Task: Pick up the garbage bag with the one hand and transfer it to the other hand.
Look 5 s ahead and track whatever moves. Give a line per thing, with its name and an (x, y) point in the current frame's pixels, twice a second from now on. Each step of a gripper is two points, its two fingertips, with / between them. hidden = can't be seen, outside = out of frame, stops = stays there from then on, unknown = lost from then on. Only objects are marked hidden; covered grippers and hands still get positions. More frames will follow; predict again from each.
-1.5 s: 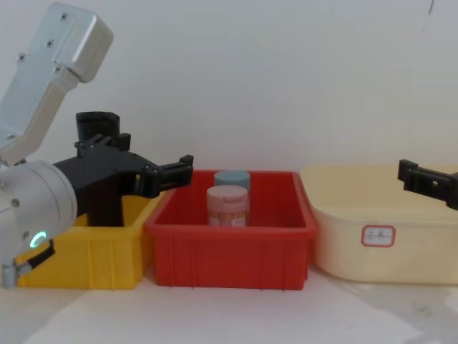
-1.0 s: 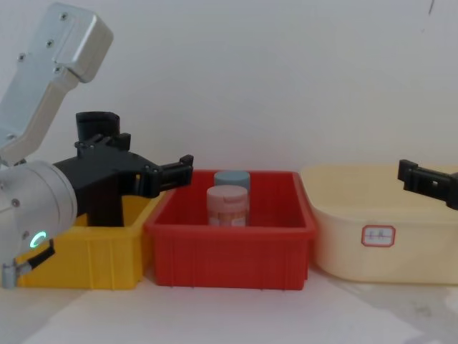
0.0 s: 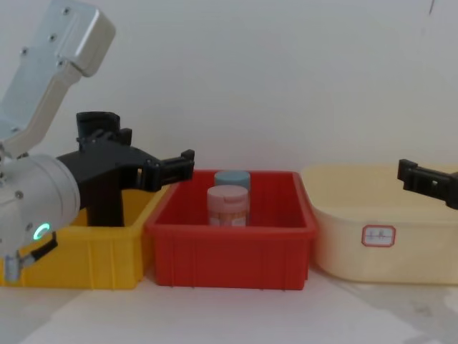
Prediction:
robot's left gripper: (133, 133)/(193, 157) (138, 108)/(198, 130) (110, 128)/(173, 146) (51, 146)/(117, 163) (39, 134)/(99, 154) (31, 138)/(86, 159) (37, 144)/(87, 163) (63, 147)/(108, 165) (74, 148)/(118, 166) (93, 147)/(135, 164) (105, 148)/(147, 164)
robot's right gripper: (401, 165)/outside (384, 154)/(447, 140) (344, 142)/(404, 123) (295, 126)/(351, 107) (253, 137)/(305, 121) (222, 154)/(273, 138) (207, 168)/(257, 155) (205, 175)/(255, 162) (205, 178)/(255, 167) (205, 185)/(254, 173) (203, 191)/(251, 179)

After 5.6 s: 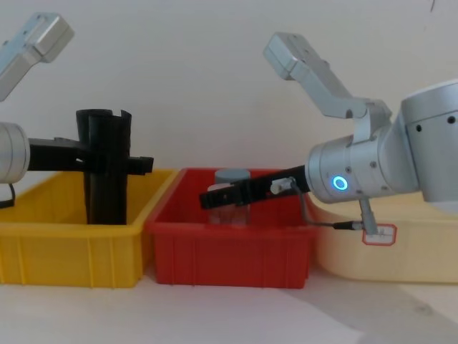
black garbage bag roll: (109, 181) (110, 181) (110, 181) (111, 181) (112, 181) (112, 181) (112, 181) (112, 181) (112, 181) (118, 168) (125, 132)
small jar with pink lid: (228, 222) (228, 222) (228, 222) (230, 220) (231, 216) (241, 191) (283, 129) (351, 86) (412, 95) (449, 165) (455, 203)
robot's left gripper: (110, 149)/(152, 164) (111, 149)/(153, 164) (112, 149)/(153, 164) (115, 150)/(151, 163) (122, 153)/(143, 160) (123, 153)/(142, 160) (123, 153)/(142, 160) (123, 153)/(142, 160) (123, 153)/(142, 160) (128, 143)/(147, 150) (142, 99)/(160, 107)
robot's right gripper: (201, 199)/(248, 186) (201, 207)/(247, 192) (201, 211)/(243, 196) (207, 209)/(236, 199) (207, 210)/(236, 199) (212, 186)/(242, 176) (259, 113)/(292, 104) (323, 69)/(359, 58) (389, 80)/(428, 68) (425, 120)/outside (436, 134)/outside

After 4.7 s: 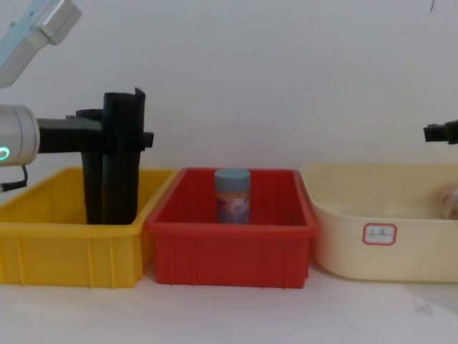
black garbage bag roll: (122, 159) (128, 115) (137, 76) (163, 68) (182, 63) (196, 70) (188, 82) (183, 71) (201, 69) (218, 68) (233, 66)
small jar with pink lid: (457, 204) (453, 203) (447, 203) stops
robot's left gripper: (134, 129)/(152, 137) (142, 78)/(160, 87) (149, 45)/(167, 53) (177, 37)/(194, 45) (197, 31)/(213, 37) (211, 38)/(226, 44) (203, 50)/(217, 57) (197, 39)/(212, 45) (216, 36)/(231, 41) (234, 36)/(250, 41) (245, 34)/(261, 39)
robot's right gripper: (430, 128)/outside (438, 136)/outside (436, 132)/outside (417, 108)/outside (385, 88)/(440, 73) (331, 96)/(379, 79) (281, 111)/(326, 92) (251, 103)/(294, 87) (240, 99)/(283, 85) stops

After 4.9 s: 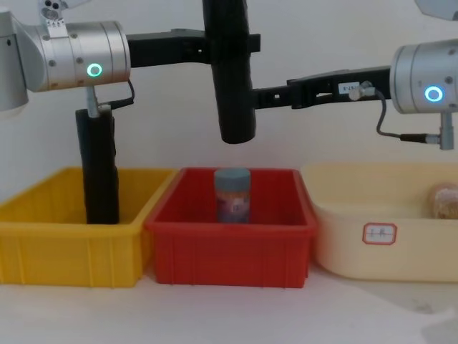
black garbage bag roll: (231, 67) (241, 65) (248, 65) (250, 68) stops
robot's left gripper: (243, 35)/(259, 40) (253, 33)/(269, 37) (260, 34)/(276, 38) (263, 37)/(279, 40) (261, 38)/(277, 41) (261, 39)/(277, 42) (262, 39)/(278, 42) (262, 39)/(278, 42) (262, 39)/(278, 42) (262, 39)/(278, 42) (255, 37)/(286, 43)
robot's right gripper: (243, 96)/(286, 84) (239, 99)/(281, 86) (234, 99)/(276, 87) (228, 101)/(270, 89) (221, 103)/(263, 91) (218, 104)/(260, 93) (214, 107)/(255, 97) (217, 107)/(248, 100) (221, 107)/(243, 101) stops

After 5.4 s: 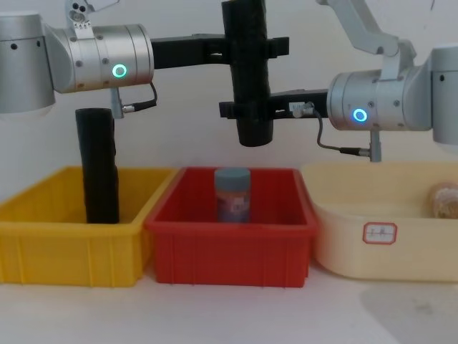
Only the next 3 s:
black garbage bag roll: (249, 72) (275, 59) (326, 48) (385, 55) (419, 61) (395, 128) (369, 188)
robot's right gripper: (221, 107)/(244, 101) (246, 94)/(269, 90) (296, 83)/(320, 81) (355, 87)/(381, 87) (386, 87)/(414, 87) (385, 85)/(433, 84) (386, 83)/(439, 82)

